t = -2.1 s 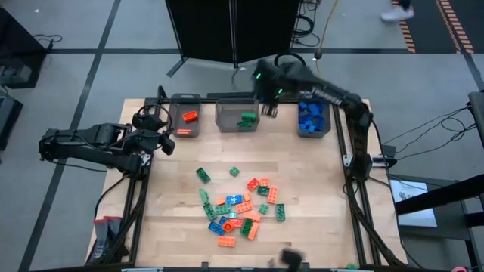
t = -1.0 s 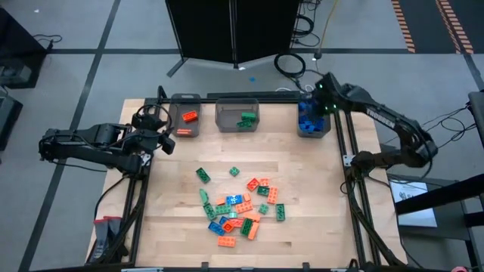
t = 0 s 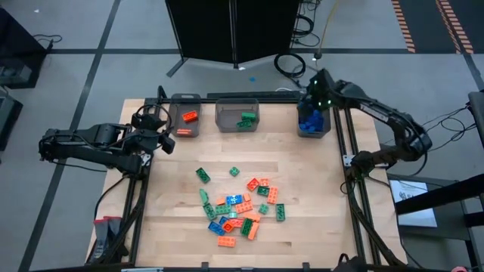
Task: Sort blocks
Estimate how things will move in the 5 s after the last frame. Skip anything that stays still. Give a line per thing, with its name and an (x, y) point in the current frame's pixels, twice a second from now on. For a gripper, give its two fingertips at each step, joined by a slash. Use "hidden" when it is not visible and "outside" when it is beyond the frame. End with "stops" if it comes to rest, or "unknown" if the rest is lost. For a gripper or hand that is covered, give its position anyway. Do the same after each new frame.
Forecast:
robot's right gripper: (301, 109)/(311, 105) (260, 141)/(261, 131) (241, 182)/(239, 170) (228, 196)/(226, 185) (229, 202)/(228, 190) (231, 203)/(230, 191) (232, 204)/(231, 193) (233, 199)/(233, 194) (227, 168)/(227, 162) (279, 128)/(281, 123) (309, 109)/(314, 106)

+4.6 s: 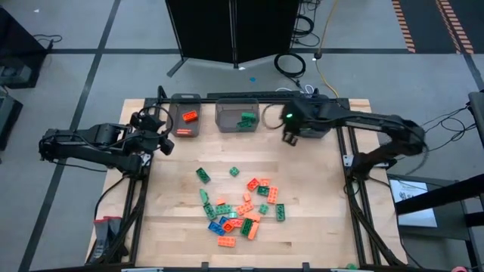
red brick: (253, 184) (253, 184) (253, 184) (253, 184) (253, 184) (253, 184) hidden hidden hidden (194, 125) (189, 115)
robot's left gripper: (165, 123)/(171, 128) (173, 121)/(179, 126) (180, 128)/(186, 133) (180, 127)/(186, 133) (180, 127)/(185, 133) (178, 128)/(184, 134) (177, 130)/(182, 137) (177, 130)/(182, 136) (176, 128)/(181, 134) (172, 125)/(177, 131) (171, 125)/(177, 131)
robot's right gripper: (288, 124)/(291, 119) (311, 108)/(316, 105) (304, 109)/(314, 103) (277, 120)/(280, 112) (257, 172)/(255, 161) (251, 190)/(246, 180) (256, 193)/(251, 183) (256, 188)/(253, 182) (221, 155)/(222, 149) (190, 129)/(192, 125) (185, 113)/(188, 110)

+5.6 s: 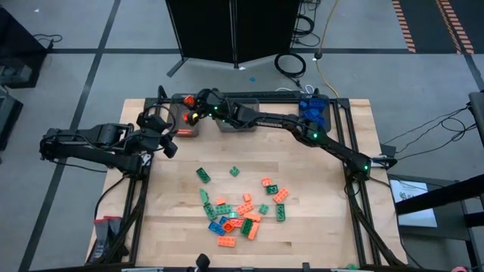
red brick: (189, 100) (188, 113) (187, 119) (186, 126) stops
small green brick: (234, 172) (234, 172) hidden hidden hidden hidden hidden hidden hidden hidden (234, 110)
robot's right gripper: (186, 102)/(190, 99) (184, 115)/(189, 111) (183, 118)/(187, 111) (222, 161)/(220, 153) (229, 175)/(225, 168) (233, 180)/(226, 168) (238, 174)/(234, 167) (233, 162)/(231, 157) (233, 105)/(234, 99) (228, 107)/(230, 102) (228, 117)/(231, 105)

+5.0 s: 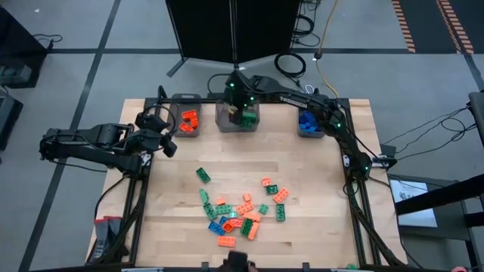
small green brick: (234, 110) hidden hidden hidden hidden (239, 119) (239, 119) hidden (239, 119) hidden hidden
long green brick: (203, 175) (203, 175) (203, 175) hidden hidden hidden hidden hidden hidden hidden (230, 116)
robot's left gripper: (170, 125)/(176, 131) (190, 138)/(193, 146) (175, 140)/(179, 147) stops
robot's right gripper: (228, 117)/(231, 105) (241, 138)/(239, 127) (223, 149)/(221, 136) (193, 172)/(195, 160) (195, 177)/(200, 165) (200, 179)/(205, 168) (210, 174)/(212, 169) (228, 107)/(231, 103) (229, 115)/(232, 111) (226, 121)/(234, 111) (254, 170)/(252, 159)

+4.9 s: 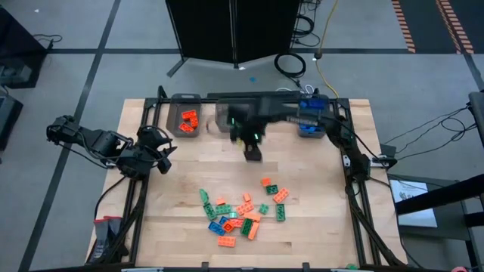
dark green brick: (271, 190) (271, 190) hidden hidden hidden hidden hidden hidden (229, 116) (223, 119) (223, 119)
long orange brick: (281, 195) (281, 195) (281, 195) (288, 201) (291, 202) (299, 206) stops
robot's left gripper: (172, 140)/(176, 147) (171, 140)/(175, 147) (171, 140)/(175, 146) (171, 140)/(176, 147) (171, 140)/(176, 146) (171, 139)/(176, 146) (170, 138)/(175, 144) (170, 137)/(175, 144) (170, 138)/(175, 144) (174, 142)/(178, 149) (183, 160)/(186, 167)
robot's right gripper: (247, 160)/(246, 150) (267, 182)/(267, 169) (269, 198)/(270, 186) (271, 198)/(273, 188) (277, 192)/(279, 181) (286, 194)/(289, 187) (269, 187)/(270, 183) (242, 118)/(244, 116) (233, 112)/(239, 106) (239, 144)/(240, 134) (260, 192)/(257, 181)

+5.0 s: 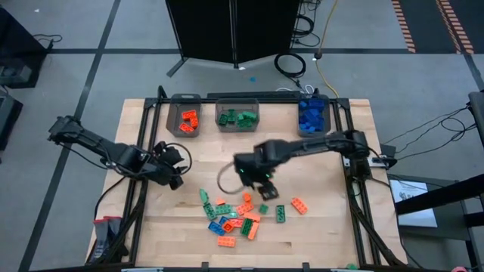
long green brick: (281, 214) hidden hidden hidden hidden hidden hidden (274, 224) hidden hidden hidden
robot's right gripper: (260, 192)/(257, 181) (276, 211)/(280, 202) (275, 218)/(282, 211) (272, 214)/(280, 208) (273, 218)/(281, 212) (274, 216)/(283, 211) (271, 222)/(278, 216) (268, 222)/(278, 213) (264, 227)/(273, 216) stops

